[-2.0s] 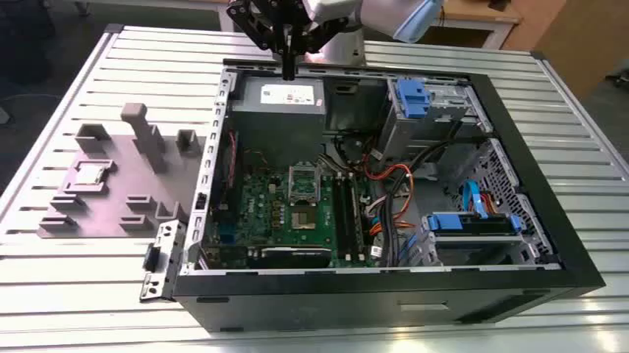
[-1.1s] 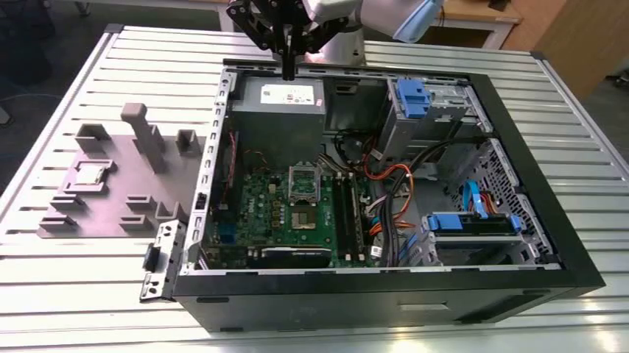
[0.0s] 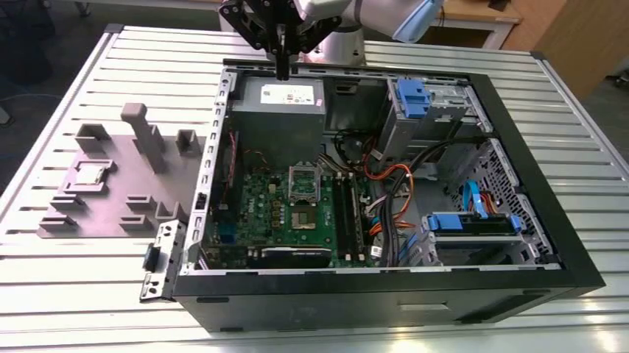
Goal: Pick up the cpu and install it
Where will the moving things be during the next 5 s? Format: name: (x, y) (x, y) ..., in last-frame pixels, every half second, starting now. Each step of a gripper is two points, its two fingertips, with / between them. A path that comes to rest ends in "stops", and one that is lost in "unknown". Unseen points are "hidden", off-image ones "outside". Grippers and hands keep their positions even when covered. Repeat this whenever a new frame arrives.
gripper: (287, 79)/(284, 79) (287, 79)/(284, 79) (286, 79)/(283, 79) (285, 79)/(282, 79) (284, 79)/(281, 79) (283, 79)/(280, 79) (282, 79)/(279, 79) (279, 79)/(276, 79) stops

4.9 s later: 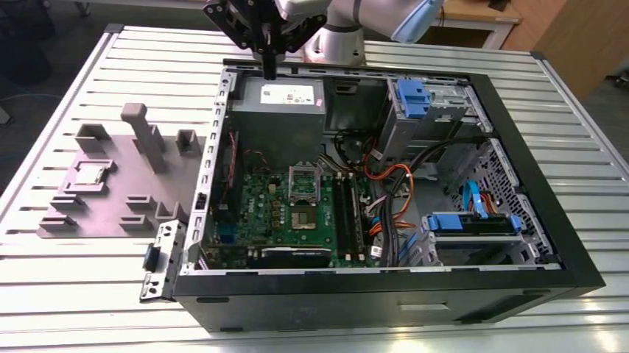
gripper: (275, 79)/(272, 79) (273, 79)/(270, 79) (271, 79)/(268, 79) (269, 79)/(266, 79) (268, 79)/(265, 79) (268, 79)/(265, 79) (267, 79)/(263, 79) (255, 80)/(251, 80) (246, 80)/(243, 80) (235, 81)/(232, 81) (232, 81)/(229, 81)

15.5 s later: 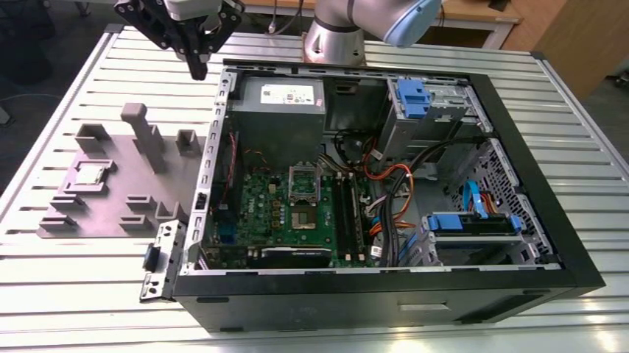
gripper: (205, 81)/(202, 81) (204, 81)/(201, 81) (203, 81)/(199, 81) (202, 81)/(198, 81) (200, 81)/(196, 81) (198, 81)/(194, 81) (197, 81)/(193, 81) (194, 81)/(191, 81) (194, 81)/(191, 81) (193, 81)/(189, 81) (189, 81)/(186, 81)

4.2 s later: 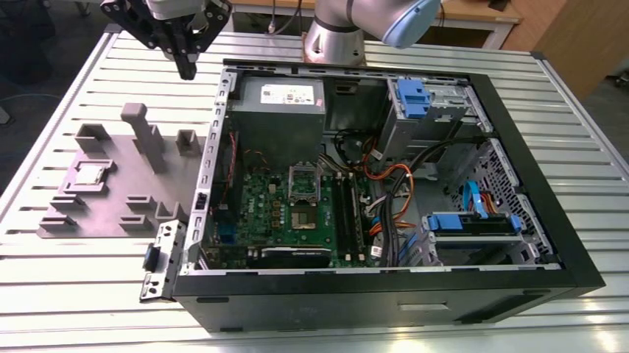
gripper: (194, 81)/(191, 81) (190, 81)/(187, 81) (189, 81)/(186, 81) (188, 81)/(185, 81) (185, 81)/(181, 81) (180, 81)/(177, 80) (176, 81)/(172, 80) (174, 81)/(170, 80) stops

